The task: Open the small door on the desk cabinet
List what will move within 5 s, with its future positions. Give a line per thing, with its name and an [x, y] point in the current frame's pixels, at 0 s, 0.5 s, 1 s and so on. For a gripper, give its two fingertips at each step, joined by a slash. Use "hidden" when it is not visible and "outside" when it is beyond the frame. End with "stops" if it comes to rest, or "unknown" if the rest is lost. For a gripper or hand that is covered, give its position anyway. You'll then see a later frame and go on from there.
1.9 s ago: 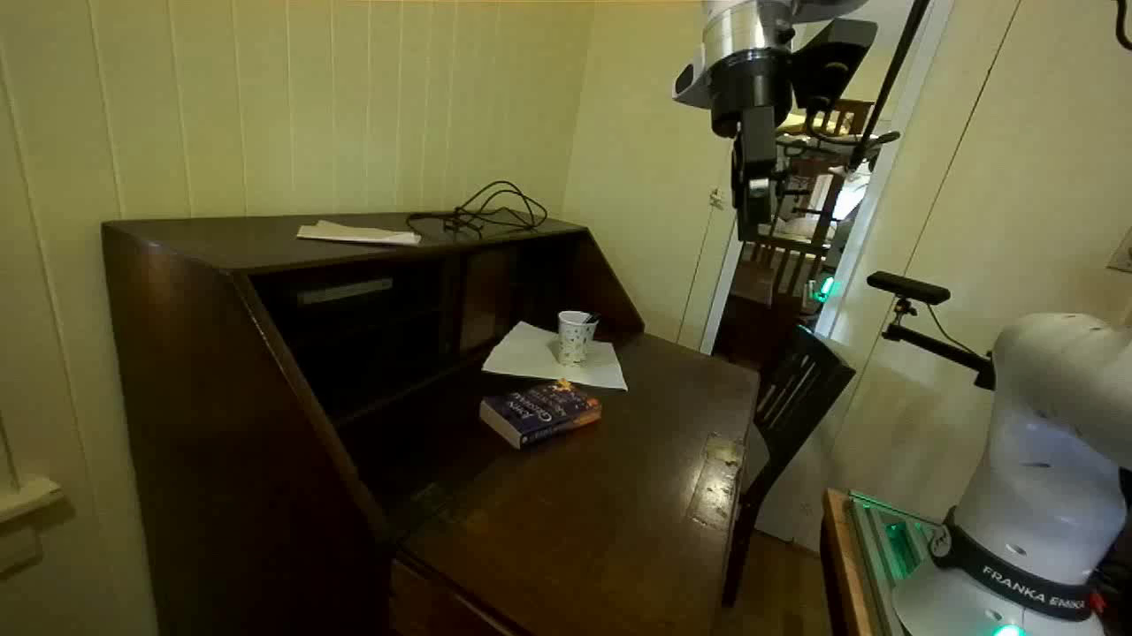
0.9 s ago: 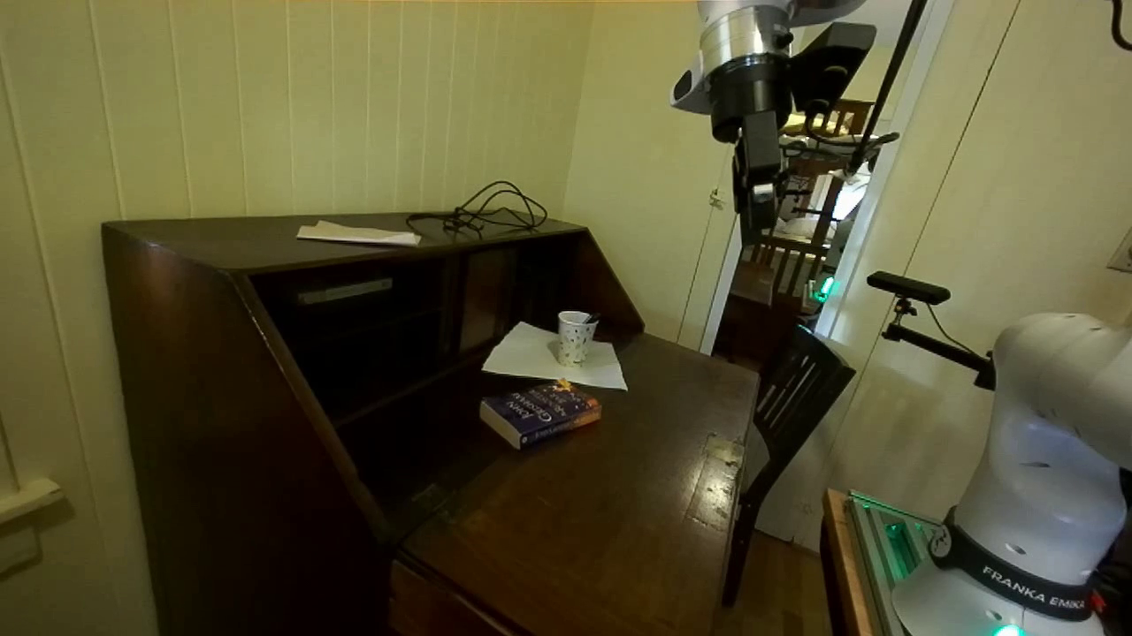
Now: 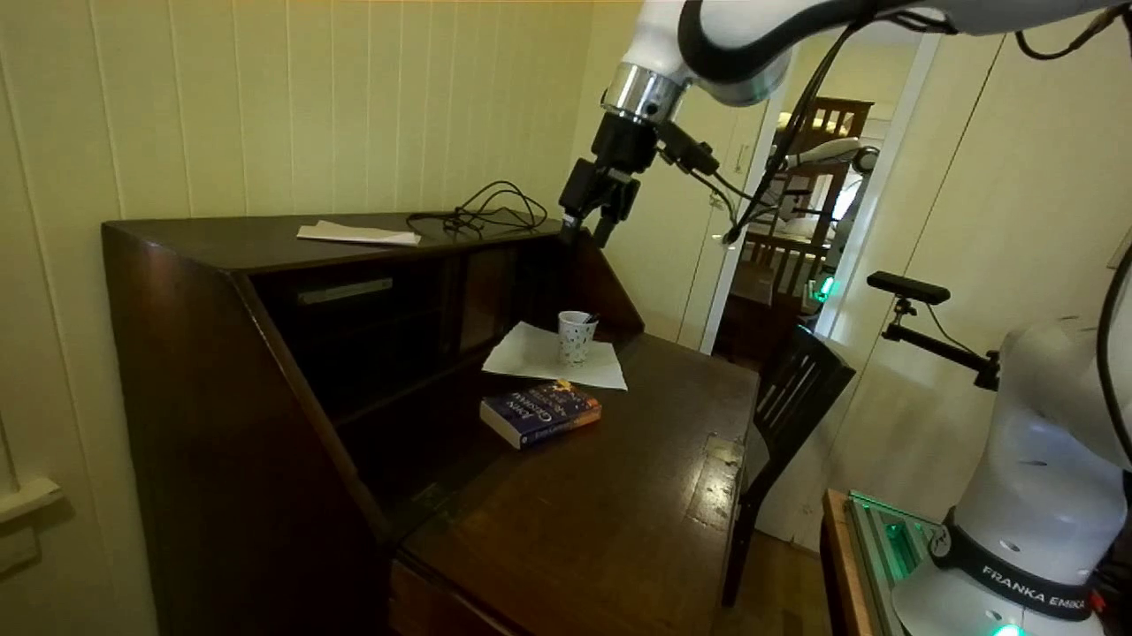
gripper: [597, 244]/[566, 244] [557, 266]/[517, 271] [558, 271]/[517, 274] [562, 275]/[520, 274] [533, 278]/[488, 290] [550, 324]/[506, 339] [540, 315]/[495, 326] [529, 298]/[487, 306] [504, 290]/[467, 301] [492, 298]/[456, 312] [493, 295]/[457, 309]

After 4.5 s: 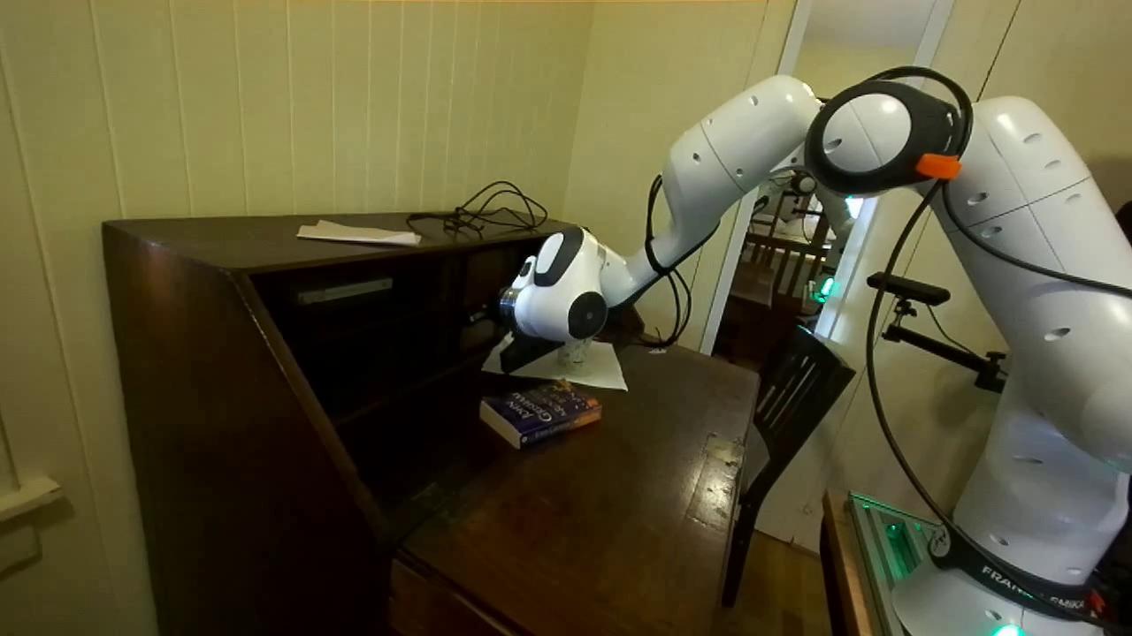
gripper: [492, 297]/[456, 312] [494, 295]/[458, 309] [493, 303]/[456, 317] [480, 312]/[439, 326] [486, 313]/[444, 324] [489, 317]/[444, 325] [505, 322]/[464, 323] [490, 305]/[449, 302] [482, 299]/[440, 296] [531, 320]/[490, 317] [532, 317]/[491, 315]

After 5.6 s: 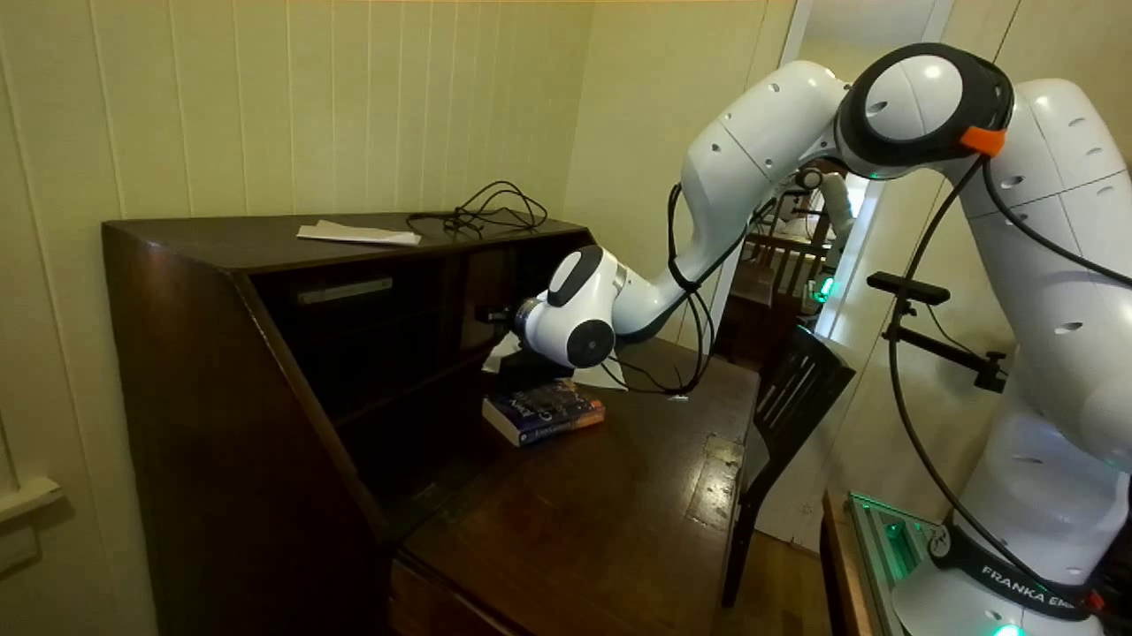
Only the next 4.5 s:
small dark wooden cabinet door: [486, 297] [486, 297] [486, 297] [486, 297] [494, 299] [502, 301] [511, 304] [524, 305] stops
gripper: [524, 309]/[483, 308] [522, 307]/[481, 307] [515, 306]/[474, 305] [502, 306]/[461, 304] [498, 303]/[457, 300] [499, 303]/[459, 301] [543, 317]/[502, 314] [614, 326]/[572, 320] [589, 345]/[545, 341] [583, 349]/[544, 352]

